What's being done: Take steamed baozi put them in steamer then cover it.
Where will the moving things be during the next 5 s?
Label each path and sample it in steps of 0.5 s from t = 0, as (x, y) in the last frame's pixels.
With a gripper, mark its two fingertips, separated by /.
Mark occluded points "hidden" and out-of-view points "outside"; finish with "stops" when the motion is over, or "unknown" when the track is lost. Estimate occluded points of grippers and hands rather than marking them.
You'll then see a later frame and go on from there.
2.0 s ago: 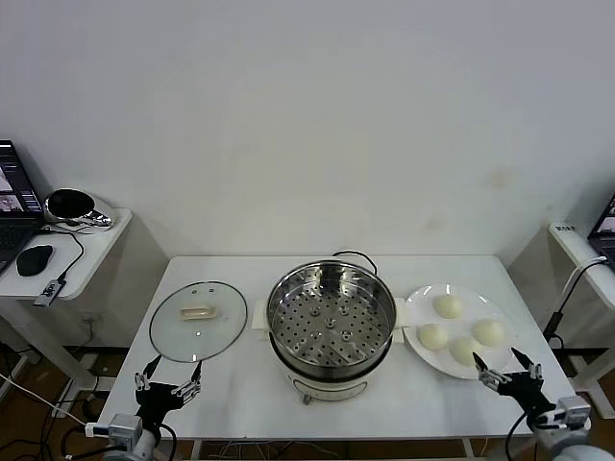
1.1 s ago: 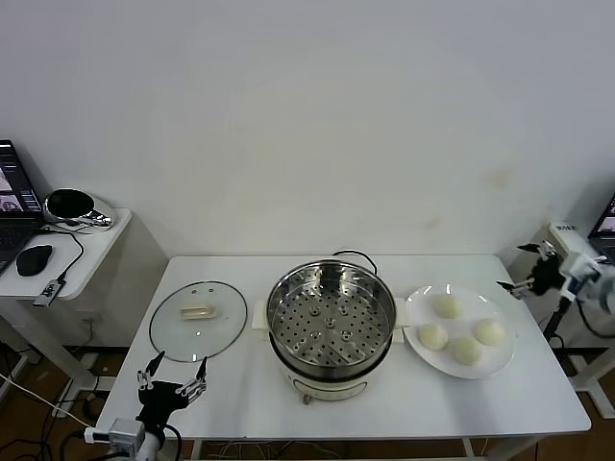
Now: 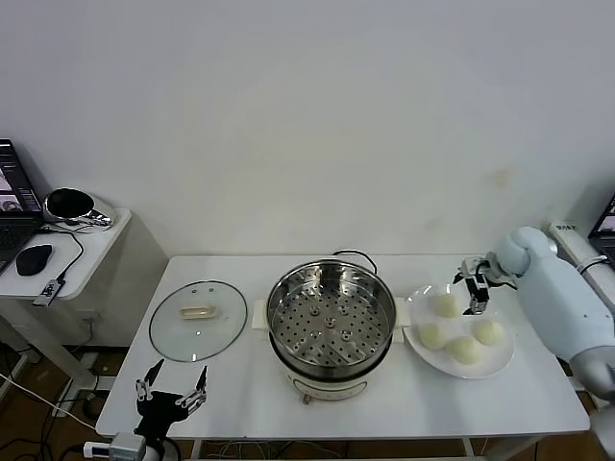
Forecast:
white baozi: (449, 306) (448, 306) (448, 305) (447, 305) (451, 278) (395, 242) (349, 240) (339, 264) (329, 282) (326, 287) (324, 291)
robot's right gripper: (452, 284)/(460, 314) (447, 289)/(455, 317) (447, 293)/(453, 320) (451, 293)/(455, 312) (440, 248)/(444, 268) (368, 214)/(379, 234) (334, 242)/(356, 256) (325, 268)/(349, 276) (315, 285)/(339, 292) (309, 281)/(341, 292) (331, 251)/(360, 276)

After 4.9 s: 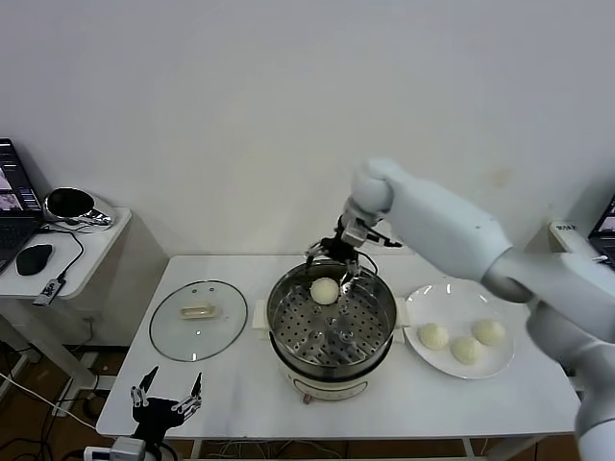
white baozi: (433, 336) (433, 336) (433, 336) (433, 336) (433, 336) (433, 335) (430, 326) (415, 291) (367, 278) (317, 299) (296, 317)
robot's left gripper: (160, 363)/(203, 370) (164, 359)/(207, 367) (158, 368)/(201, 375) (159, 374)/(202, 381) (160, 376)/(202, 383) (162, 377)/(204, 384) (165, 375)/(206, 382) (162, 366)/(204, 373) (154, 357)/(197, 363) (151, 349)/(195, 354) (153, 347)/(197, 352)
robot's right gripper: (322, 256)/(352, 279) (408, 251)/(421, 286) (438, 285)/(445, 319) (434, 308)/(439, 340) (431, 317)/(436, 348) (433, 321)/(436, 348) (438, 317)/(440, 339) (420, 274)/(424, 298) (356, 267)/(361, 292) (307, 293)/(311, 317) (295, 308)/(299, 334)

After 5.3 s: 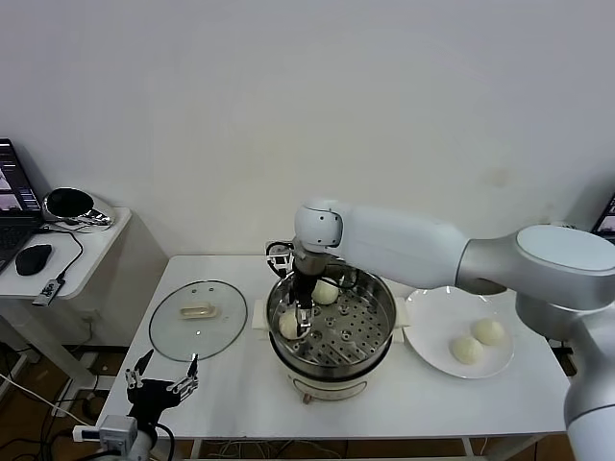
white baozi: (466, 350) (466, 350) (466, 350) (466, 350) (466, 350) (466, 350) (467, 348) (466, 336) (447, 288) (373, 273) (333, 298)
robot's left gripper: (155, 347)/(199, 352) (161, 345)/(204, 351) (168, 353)/(210, 359) (165, 362)/(207, 368) (165, 370)/(207, 376) (165, 372)/(206, 378) (165, 374)/(206, 379) (167, 373)/(208, 379) (162, 362)/(204, 367) (154, 356)/(198, 361) (152, 350)/(197, 354)
robot's right gripper: (295, 303)/(300, 335) (353, 271)/(361, 305) (439, 293)/(448, 329) (470, 316)/(480, 350) (462, 327)/(473, 359) (461, 331)/(471, 363) (460, 332)/(470, 363) (467, 330)/(473, 350) (436, 269)/(444, 290) (347, 263)/(365, 280) (315, 302)/(339, 306)

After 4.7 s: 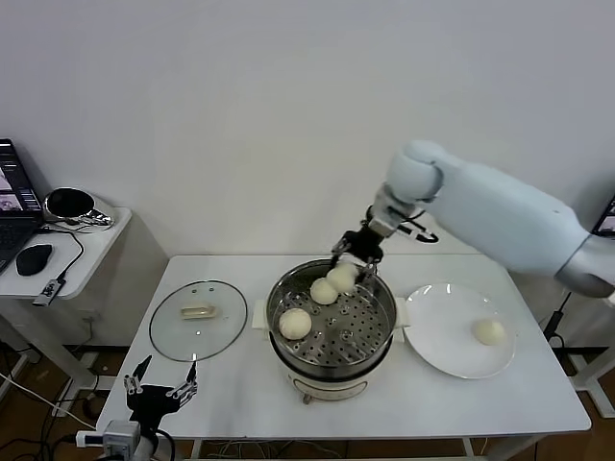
white baozi: (343, 278) (327, 312) (325, 342) (325, 351) stops
white baozi: (489, 332) (489, 332) (489, 332) (489, 332) (489, 332) (489, 332) (489, 332) (489, 332) (488, 331) (487, 329) (454, 314)
robot's left gripper: (153, 353)/(197, 358) (151, 350)/(196, 354) (153, 349)/(198, 353) (154, 349)/(199, 353) (160, 347)/(204, 352) (169, 351)/(212, 357) (174, 360)/(217, 366) stops
robot's right gripper: (327, 277)/(349, 290) (313, 318)/(338, 320) (310, 349)/(335, 346) (313, 359)/(344, 354) (335, 290)/(373, 305) (435, 259)/(454, 291) (480, 289)/(492, 320) (486, 313)/(498, 344) (484, 315)/(495, 345) (485, 317)/(493, 342) (486, 304)/(492, 324)

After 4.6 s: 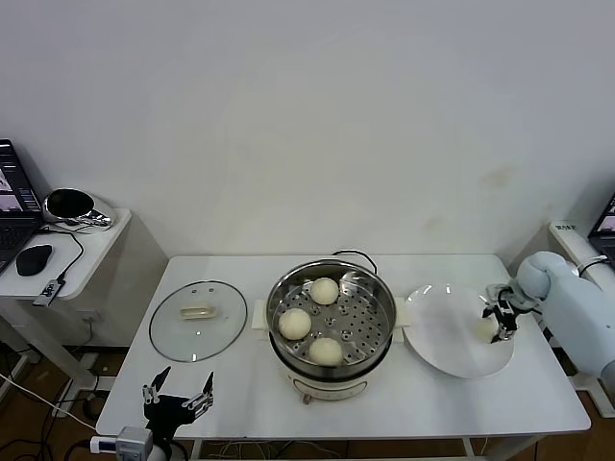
white baozi: (487, 328) (445, 311) (403, 293) (361, 275) (351, 303) (356, 314) stops
robot's left gripper: (172, 364)/(214, 369) (172, 359)/(215, 364) (165, 349)/(209, 355) (159, 343)/(204, 348) (161, 341)/(206, 345) (162, 341)/(207, 345) (162, 338)/(207, 341) (167, 332)/(210, 331) (167, 322)/(209, 321) (163, 311)/(206, 319) (171, 301)/(198, 321)
robot's right gripper: (486, 318)/(493, 340) (484, 295)/(490, 316) (419, 252)/(425, 275) (361, 267)/(366, 290) (350, 297)/(355, 320) (357, 303)/(363, 328) (364, 285)/(370, 319) (399, 233)/(391, 269) (434, 191)/(410, 223) (486, 241)/(451, 248) (499, 304)/(466, 299)

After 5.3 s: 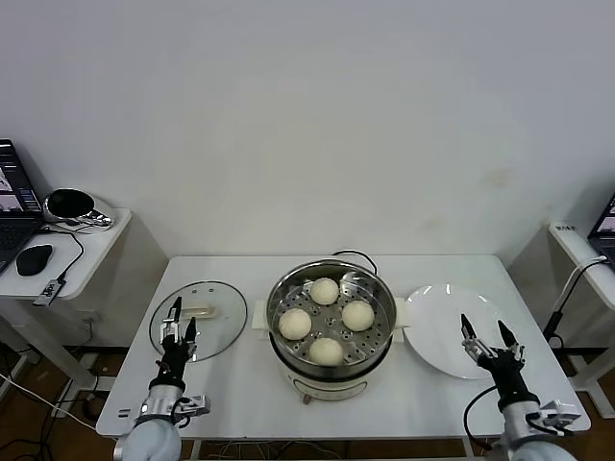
glass lid with cream handle: (198, 321) (198, 321) (198, 320) (198, 320) (198, 319) (199, 317) (200, 318) (194, 319) (184, 324) (176, 315) (198, 307)
robot's left gripper: (180, 296)/(196, 315) (191, 291)/(198, 313) (189, 284)/(195, 307) (187, 284)/(192, 307) (187, 275)/(193, 298) (188, 270)/(196, 293) (188, 273)/(195, 293) (192, 284)/(194, 291) (179, 290)/(180, 292) (144, 284)/(145, 286) (171, 264)/(173, 267)
robot's right gripper: (498, 319)/(464, 312) (493, 331)/(460, 322) (493, 337)/(459, 328) (495, 339)/(461, 330) (496, 343)/(462, 333) (498, 346)/(464, 336) (501, 347)/(466, 338) (502, 346)/(467, 337) (499, 339)/(464, 330) (506, 335)/(471, 326) (516, 342)/(478, 333)

